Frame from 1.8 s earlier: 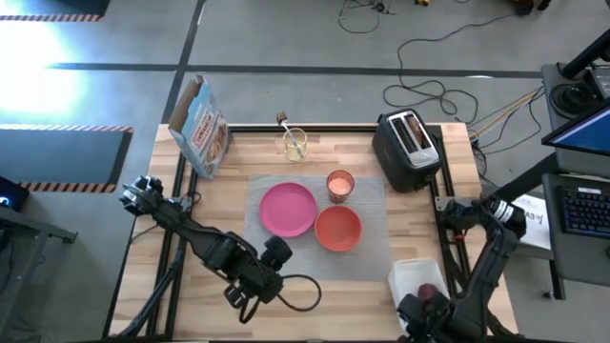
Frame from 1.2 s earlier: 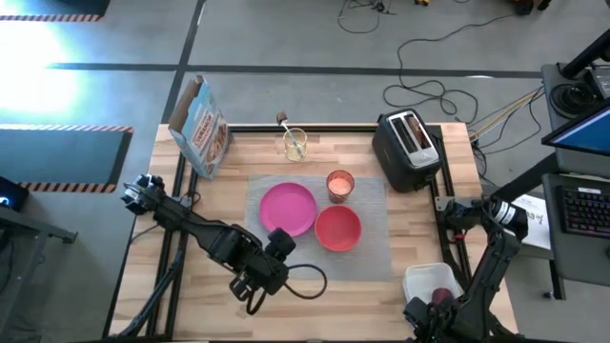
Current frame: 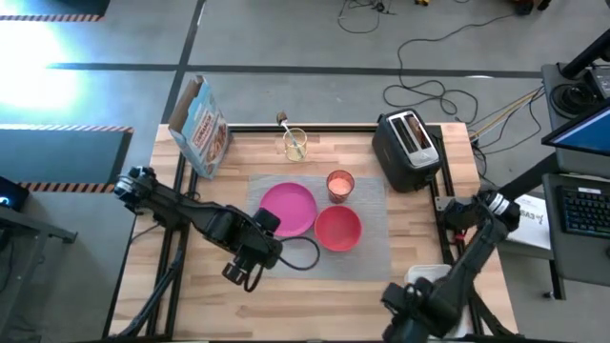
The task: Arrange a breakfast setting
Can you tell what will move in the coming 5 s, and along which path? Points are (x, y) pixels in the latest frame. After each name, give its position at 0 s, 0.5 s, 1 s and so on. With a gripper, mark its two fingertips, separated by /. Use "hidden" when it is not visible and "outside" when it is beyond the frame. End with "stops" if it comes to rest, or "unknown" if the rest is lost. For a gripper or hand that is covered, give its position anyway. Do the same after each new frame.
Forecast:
robot's left gripper: (265, 247)/(258, 259) (264, 219)/(262, 232) (263, 191)/(268, 202) (244, 171)/(253, 178) (242, 187)/(250, 192) (213, 179)/(222, 180) (207, 180)/(216, 182) stops
robot's right gripper: (398, 319)/(402, 312) (373, 268)/(376, 260) (366, 204)/(368, 196) (383, 196)/(385, 189) (366, 194)/(367, 186) (365, 177)/(367, 170) (365, 176)/(366, 169) (365, 176)/(366, 169) (368, 168)/(369, 160) stops

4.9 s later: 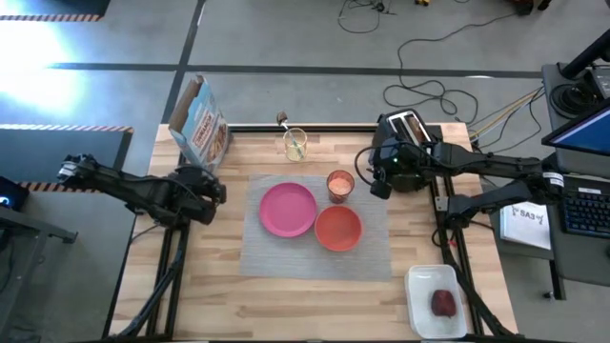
robot's left gripper: (209, 177)/(217, 178) (200, 173)/(210, 174) (188, 165)/(207, 165) (193, 162)/(212, 161) (202, 163)/(220, 162) (204, 167)/(221, 167) (208, 164)/(226, 166) (210, 167)/(227, 170) (204, 167)/(220, 170) (201, 171)/(216, 172) (196, 174)/(214, 173)

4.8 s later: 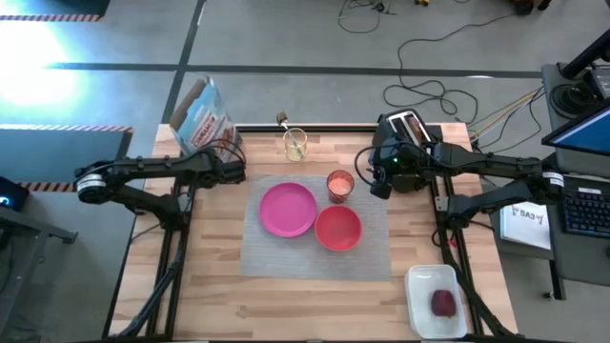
blue cereal box: (205, 125) (206, 125) (206, 126) (206, 125) (209, 125) (220, 126) (223, 128) stops
robot's left gripper: (200, 173)/(215, 172) (190, 175)/(209, 173) (191, 173)/(209, 170) (192, 170)/(210, 165) (200, 169)/(217, 164) (214, 170)/(231, 166) (214, 178)/(232, 174) (206, 172)/(228, 170) (204, 160)/(227, 159) (213, 156)/(235, 155) (217, 155)/(238, 153)

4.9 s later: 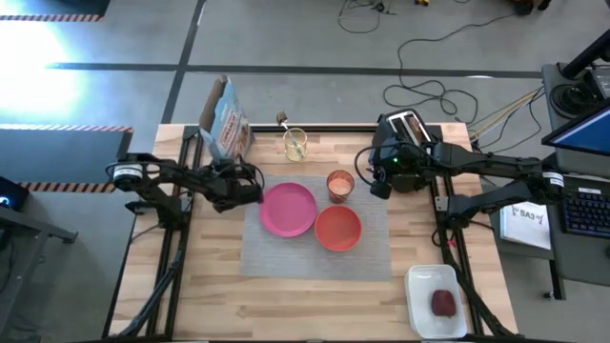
blue cereal box: (226, 124) (223, 122) (227, 122) (228, 122) (227, 122) (228, 122) (229, 121) (230, 121) (244, 151) (264, 197) (277, 230)
robot's left gripper: (217, 155)/(239, 154) (219, 155)/(237, 153) (225, 154)/(241, 153) (228, 154)/(240, 154) (229, 156)/(242, 155) (232, 156)/(243, 156) (225, 154)/(236, 156) (217, 150)/(229, 154) (222, 174)/(231, 182) (227, 213)/(233, 225) (235, 234)/(237, 248)

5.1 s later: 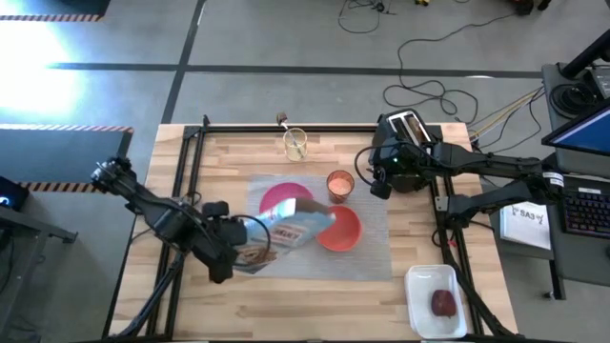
robot's left gripper: (236, 237)/(237, 251) (239, 237)/(239, 251) (243, 231)/(242, 245) (248, 233)/(247, 245) (251, 231)/(252, 241) (252, 234)/(253, 242) (255, 234)/(258, 240) (256, 231)/(260, 235) (261, 230)/(266, 233) stops

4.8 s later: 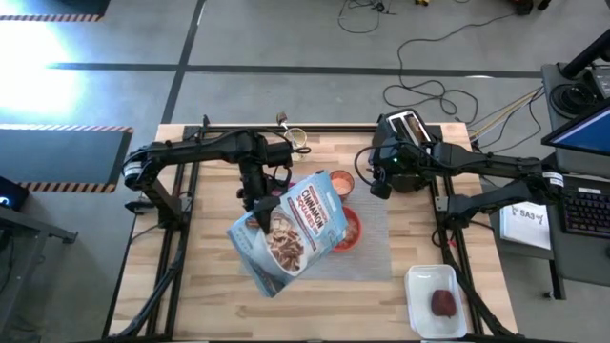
blue cereal box: (287, 232) (283, 231) (279, 231) (279, 232) (279, 231) (283, 233) (287, 223) (282, 210) (271, 213) (262, 221) (253, 229)
robot's left gripper: (261, 230)/(266, 233) (260, 230)/(266, 233) (252, 228)/(256, 235) (250, 229)/(252, 238) (251, 227)/(252, 239) (254, 230)/(254, 244) (256, 230)/(259, 244) (251, 223)/(257, 235) (238, 227)/(245, 238) (233, 238)/(239, 249) (224, 258)/(231, 267)

